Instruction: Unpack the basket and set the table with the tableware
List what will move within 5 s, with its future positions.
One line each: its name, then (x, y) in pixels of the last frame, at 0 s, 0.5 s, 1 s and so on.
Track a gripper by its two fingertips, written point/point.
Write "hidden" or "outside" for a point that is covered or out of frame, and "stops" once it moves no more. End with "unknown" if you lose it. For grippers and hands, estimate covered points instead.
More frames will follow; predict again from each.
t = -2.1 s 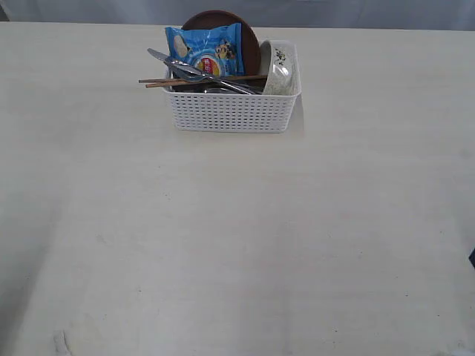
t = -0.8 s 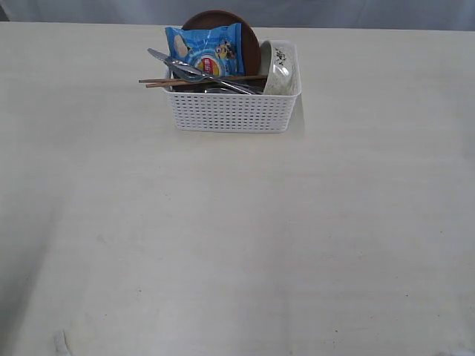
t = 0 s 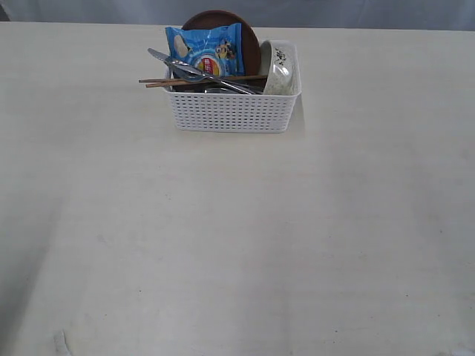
silver table knife: (202, 73) (202, 73) (202, 73) (202, 73) (205, 72) (209, 69) (214, 67) (215, 65) (215, 63) (217, 56) (219, 46)
wooden chopstick: (206, 81) (206, 81) (206, 81) (206, 81) (206, 81) (205, 80) (201, 78) (198, 76) (198, 71) stops
wooden chopstick: (203, 79) (203, 79) (203, 79) (203, 79) (203, 79) (203, 79) (202, 77) (202, 75) (201, 69) stops
robot's right gripper: outside (271, 25)/(272, 24) (204, 58)/(216, 44) (205, 78)/(215, 61) (224, 86)/(230, 74) (226, 59)/(228, 56) (221, 53)/(221, 53) (215, 88)/(222, 74) (209, 83)/(216, 70) (213, 80)/(215, 76) (218, 57)/(219, 55)

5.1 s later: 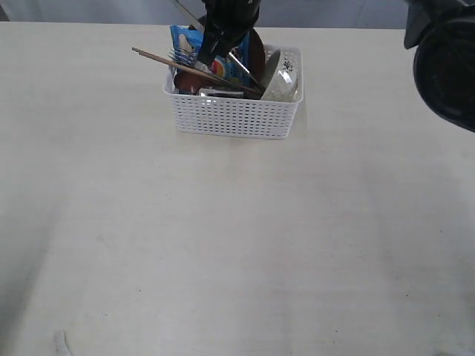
silver table knife: (220, 44) (197, 29) (128, 63) (88, 143) (107, 180) (119, 177) (124, 178) (120, 185) stops
robot's right gripper: (218, 53)/(220, 51) (189, 9)/(191, 6) (111, 49)/(114, 48) (75, 137)/(79, 138) (100, 181)/(103, 182) (127, 168)/(130, 169) (111, 180)/(143, 186) (89, 208)/(124, 211) (103, 190)/(137, 194) (106, 165)/(138, 170) (107, 159)/(139, 164)

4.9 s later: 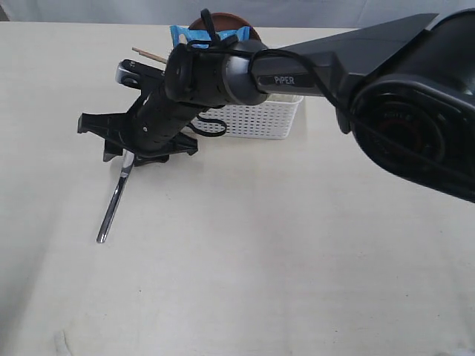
silver fork: (212, 73) (212, 73) (212, 73) (212, 73) (212, 72) (211, 71) (210, 67) (213, 61) (215, 29) (177, 62) (148, 135)
wooden chopstick: (200, 71) (200, 71) (200, 71) (200, 71) (198, 70) (196, 68) (193, 66) stops
robot's right gripper: (107, 160)/(139, 165) (107, 157)/(138, 161) (93, 144)/(127, 144) (130, 73)/(163, 63) (210, 70)/(235, 56) (203, 77)/(223, 66) (204, 77)/(216, 70) (209, 57)/(210, 57) (206, 18)/(207, 18) (159, 13)/(161, 13) (140, 131)/(142, 131)

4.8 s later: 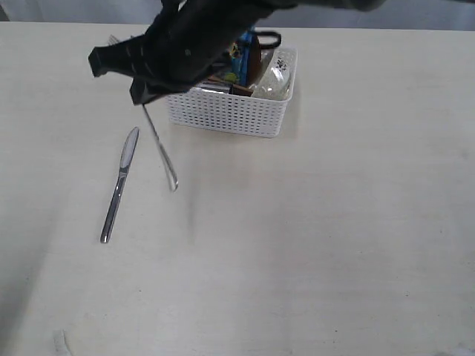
silver fork: (142, 106) (157, 178) (150, 187) (146, 184) (154, 179) (151, 178) (149, 179) (148, 180) stops
robot's right gripper: (137, 100)/(138, 100) (155, 161)/(156, 162) (150, 171)/(151, 172) (148, 170)/(149, 170) (144, 162)/(163, 168) (133, 175)/(156, 181) (134, 206)/(159, 209) (137, 222)/(163, 224) (132, 229)/(158, 230) (129, 230)/(155, 231) (122, 232)/(149, 232)

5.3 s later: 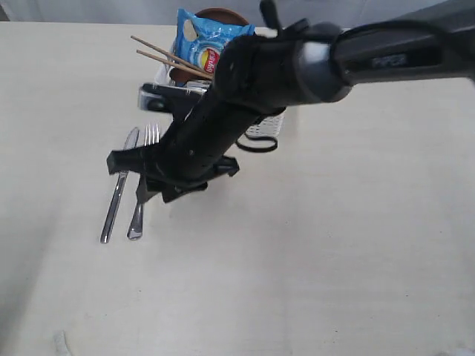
wooden chopstick: (195, 71) (195, 71) (195, 71) (195, 71) (195, 71) (195, 71) (195, 71) (195, 71) (195, 71) (199, 72) (204, 67)
wooden chopstick: (191, 66) (191, 66) (191, 66) (191, 66) (191, 66) (191, 66) (191, 66) (191, 66) (191, 66) (195, 67) (202, 64)
robot's right gripper: (137, 202)/(164, 201) (197, 101)/(222, 100) (269, 53)/(292, 53) (236, 30)/(258, 19) (173, 60)/(190, 45) (193, 24)/(211, 8) (174, 71)/(193, 48) (171, 71)/(188, 48) (172, 74)/(189, 50) (185, 80)/(201, 58) (197, 73)/(201, 68)

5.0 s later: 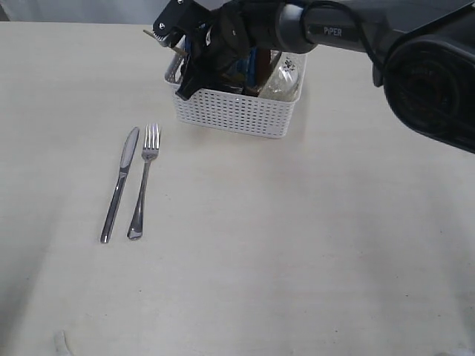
wooden chopstick: (204, 67) (214, 59) (215, 41) (262, 13) (357, 27) (439, 139) (450, 166) (445, 169) stops
wooden chopstick: (202, 64) (214, 56) (215, 39) (262, 12) (357, 26) (439, 137) (453, 163) stops
robot's right gripper: (197, 73)/(201, 68) (202, 57)/(204, 54) (183, 22)/(186, 19) outside outside (450, 139)/(455, 139) (432, 148)/(448, 148) (423, 127)/(458, 126) (287, 51)/(303, 42) (219, 70)/(239, 57) (199, 79)/(216, 64)

